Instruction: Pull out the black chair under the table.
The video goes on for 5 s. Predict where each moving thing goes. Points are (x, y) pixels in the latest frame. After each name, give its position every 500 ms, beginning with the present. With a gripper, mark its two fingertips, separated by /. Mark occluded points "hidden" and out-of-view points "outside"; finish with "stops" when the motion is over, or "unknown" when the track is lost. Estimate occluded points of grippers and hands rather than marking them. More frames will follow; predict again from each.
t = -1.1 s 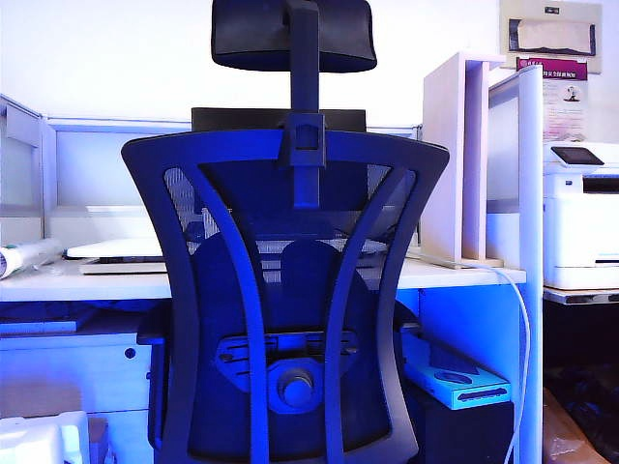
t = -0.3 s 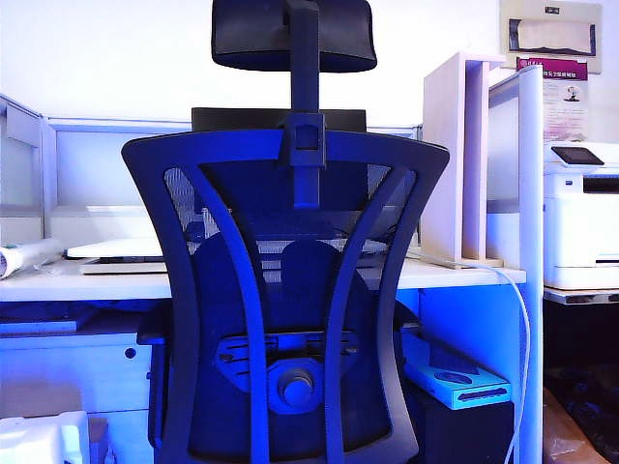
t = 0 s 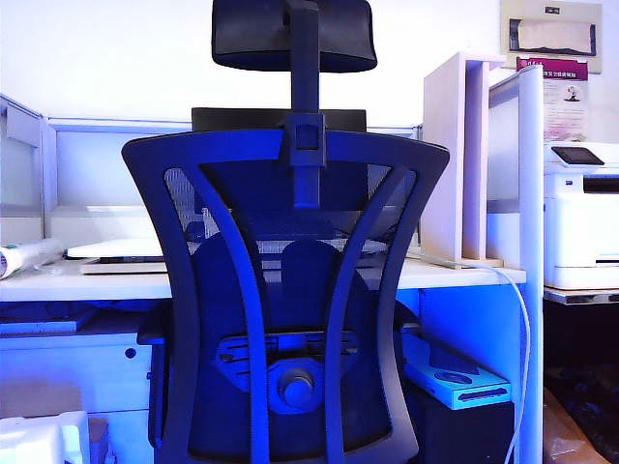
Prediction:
robot's right gripper: outside outside outside outside outside (301, 17)/(344, 50) (279, 35)/(322, 66) (293, 48)/(312, 59) (293, 47)/(312, 58) (295, 37)/(314, 47) (297, 25)/(317, 36)

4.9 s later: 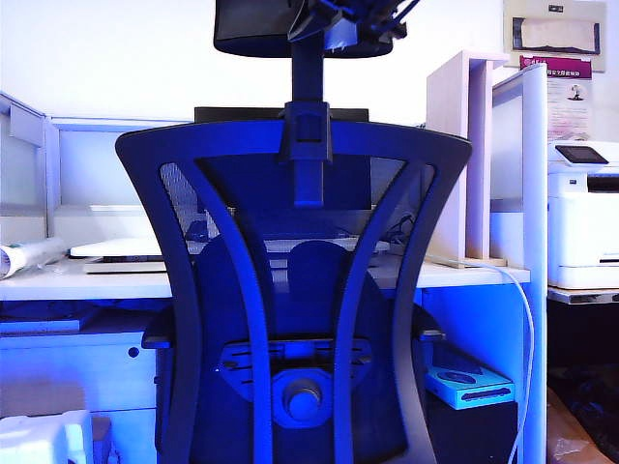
black mesh office chair: (296, 270) (310, 271) (321, 273) (327, 274) stops
robot's right gripper: (296, 27)/(315, 39) (308, 5)/(327, 17) outside outside outside outside outside outside outside outside outside

